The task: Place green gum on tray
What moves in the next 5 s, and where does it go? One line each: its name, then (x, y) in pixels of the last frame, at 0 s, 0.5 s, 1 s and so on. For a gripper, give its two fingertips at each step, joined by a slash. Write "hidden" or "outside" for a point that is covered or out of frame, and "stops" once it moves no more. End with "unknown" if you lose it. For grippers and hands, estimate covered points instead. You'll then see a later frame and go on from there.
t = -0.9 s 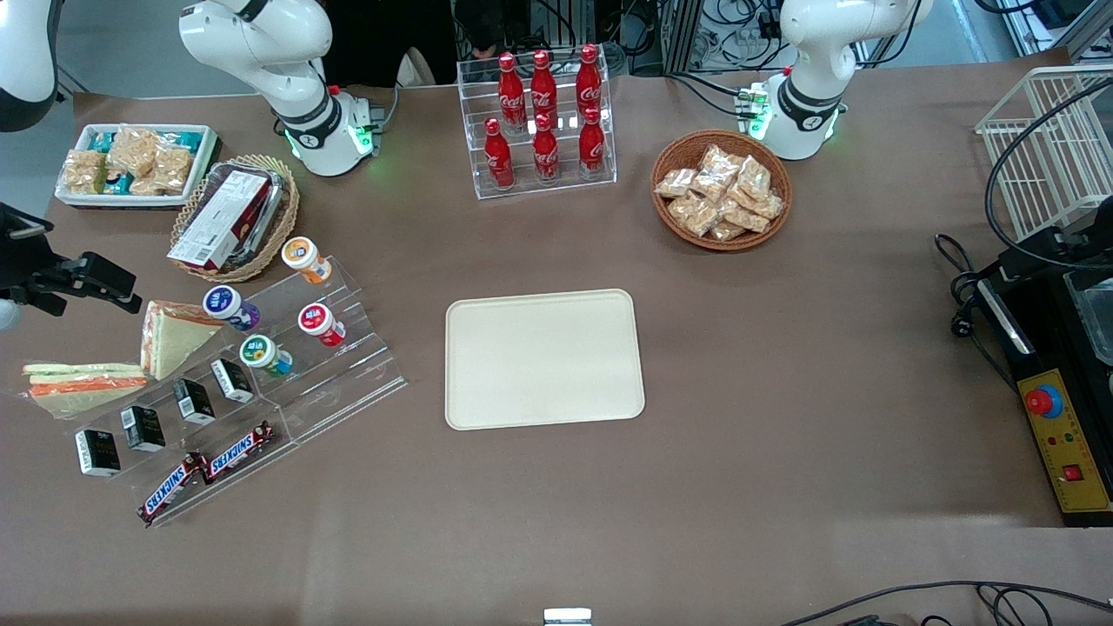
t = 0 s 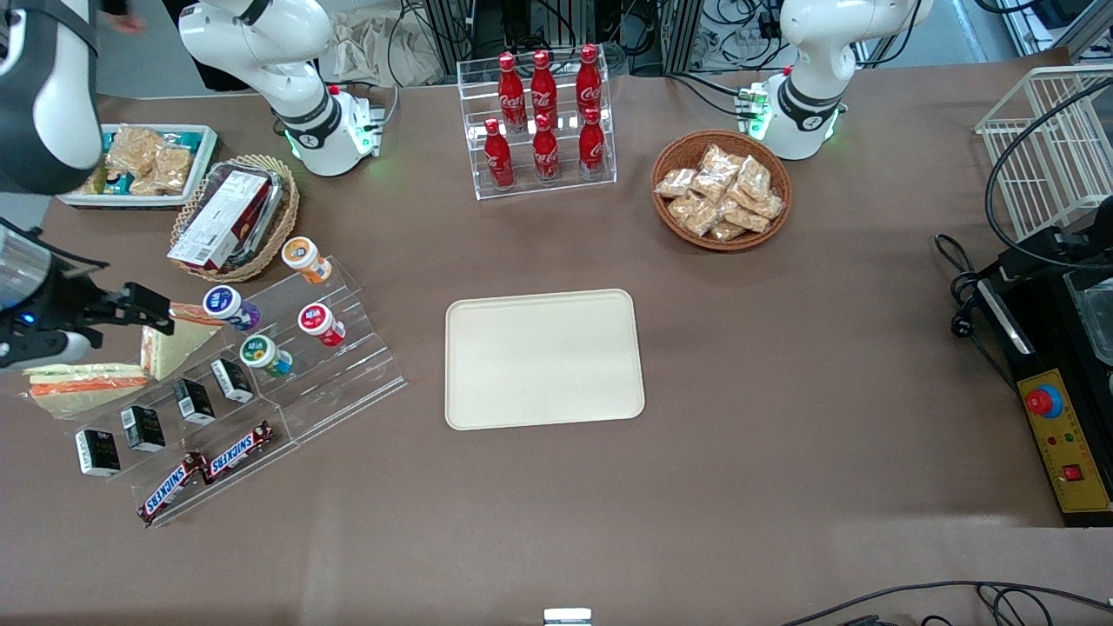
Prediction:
green gum bottle: (266, 355) (266, 355) (266, 355) (266, 355) (266, 355) (261, 357) (231, 347) (226, 314) (368, 303) (434, 320) (465, 332)
gripper: (105, 341)/(171, 329) (164, 363)/(221, 353) (202, 363)/(254, 354) (225, 366)/(275, 356) (241, 367)/(277, 360) (243, 368)/(273, 362) (201, 359)/(235, 352) (179, 319)/(219, 313) (338, 300)/(374, 304) (428, 330)/(457, 337) (451, 331)/(477, 338)

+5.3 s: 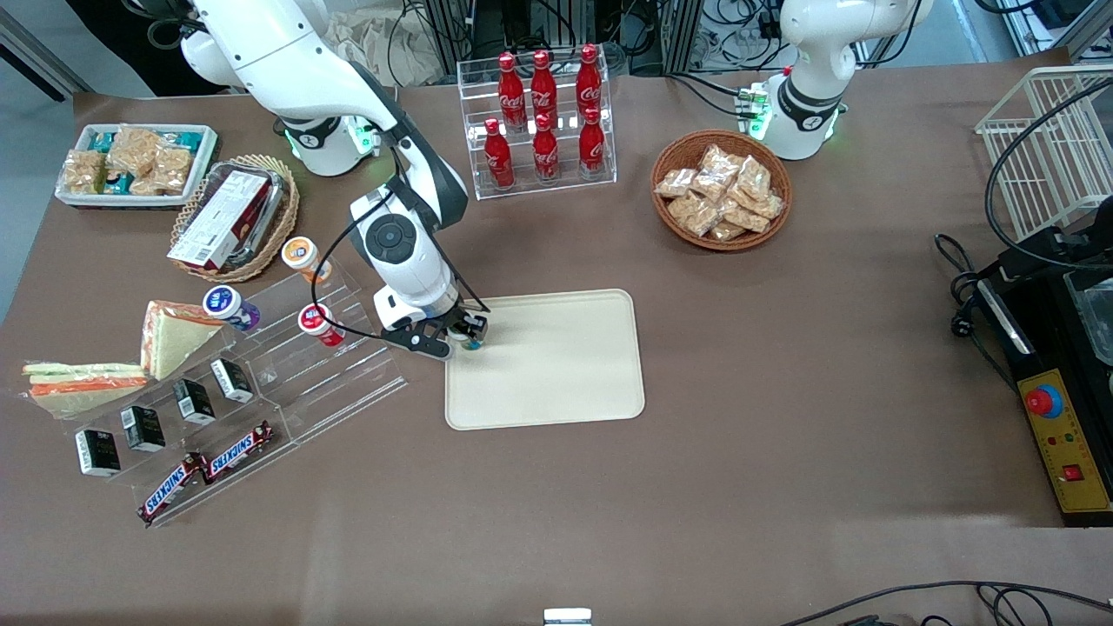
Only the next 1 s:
gripper: (452, 333)/(477, 340) (444, 329)/(484, 342) (430, 319)/(477, 331)

